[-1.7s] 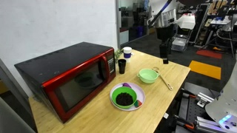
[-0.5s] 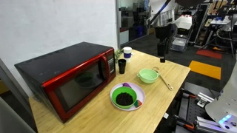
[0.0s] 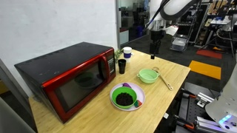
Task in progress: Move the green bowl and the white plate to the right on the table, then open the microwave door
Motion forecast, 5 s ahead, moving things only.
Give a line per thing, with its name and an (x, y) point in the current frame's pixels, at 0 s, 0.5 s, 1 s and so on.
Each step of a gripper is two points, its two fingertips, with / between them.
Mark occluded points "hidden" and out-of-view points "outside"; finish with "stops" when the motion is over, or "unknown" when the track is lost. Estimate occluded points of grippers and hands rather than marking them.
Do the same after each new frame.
gripper: (156, 54)/(153, 59) (153, 58)/(150, 62) (152, 59)/(149, 63) (152, 59)/(149, 63) (150, 63)/(147, 67) (148, 66)/(146, 71) (151, 68)/(151, 74) (154, 72)/(154, 79) (150, 75)/(152, 82) (147, 77)/(148, 85) (145, 79)/(145, 83)

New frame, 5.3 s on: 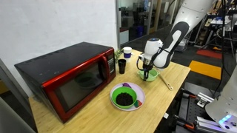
light green bowl with handles: (148, 74) (149, 69) (151, 63) (152, 58) (147, 59) (144, 61) stops
gripper: (144, 78)/(144, 80) (147, 72)/(147, 72) (149, 64)/(149, 65) (149, 62)/(149, 62) (145, 62)/(145, 62) (140, 64)/(140, 64) (141, 65)/(141, 66) (140, 64)/(138, 66) (138, 56)/(135, 60) (138, 50)/(135, 54) (144, 51)/(143, 54)

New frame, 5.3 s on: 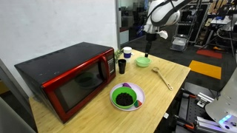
gripper: (148, 53)/(146, 57) (152, 62)/(150, 67) (153, 66)/(151, 72) (153, 66)/(151, 72) (153, 66)/(151, 72) (153, 66)/(151, 72) (153, 66)/(151, 72) (152, 70)/(150, 76) (150, 76)/(146, 82) (146, 78)/(142, 83) (144, 79)/(139, 85)

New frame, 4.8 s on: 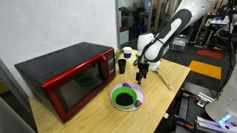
green bowl of dark beans: (124, 98) (124, 98) (124, 98) (124, 98) (124, 98) (124, 98) (124, 98) (124, 98) (124, 98) (124, 98) (129, 99)
toy strawberry: (138, 103) (138, 103) (138, 103) (138, 103) (138, 103) (138, 103) (138, 103) (138, 103) (138, 103) (138, 103) (143, 103)
gripper: (144, 78)/(140, 84) (143, 80)/(138, 86) (142, 81)/(138, 86) (142, 82)/(138, 87) (141, 84)/(140, 86) (140, 85)/(140, 85) (140, 84)/(137, 88) (141, 84)/(136, 90) (142, 88)/(137, 93) (141, 88)/(139, 90) (139, 88)/(138, 88)

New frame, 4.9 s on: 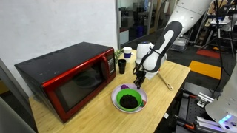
white plate: (129, 98) (132, 95) (139, 89) (142, 84) (141, 80) (140, 77) stops
green bowl of dark beans: (129, 99) (131, 96) (141, 89) (144, 84) (143, 80) (141, 77) stops
purple toy grapes: (125, 88) (127, 85) (133, 80) (136, 77) (136, 73) (135, 70) stops
toy strawberry: (143, 103) (145, 100) (152, 92) (155, 87) (153, 83) (151, 79) stops
gripper: (139, 88)/(139, 88) (140, 85)/(140, 85) (145, 80)/(145, 80) (148, 76)/(148, 76) (147, 73)/(147, 73) (146, 70)/(145, 70) (146, 69)/(144, 70) (146, 65)/(143, 69) (145, 57)/(142, 61) (141, 49)/(139, 53) (137, 51)/(135, 55)

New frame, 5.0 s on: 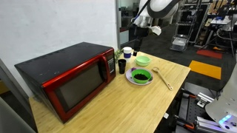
gripper: (137, 51)/(135, 55) (134, 56)/(130, 61) (134, 55)/(130, 60) (134, 55)/(130, 60) (126, 56)/(122, 61) (117, 56)/(112, 61) (115, 57)/(109, 63) (112, 60)/(105, 66) (109, 60)/(101, 66) (108, 60)/(101, 65) (107, 61)/(103, 64)

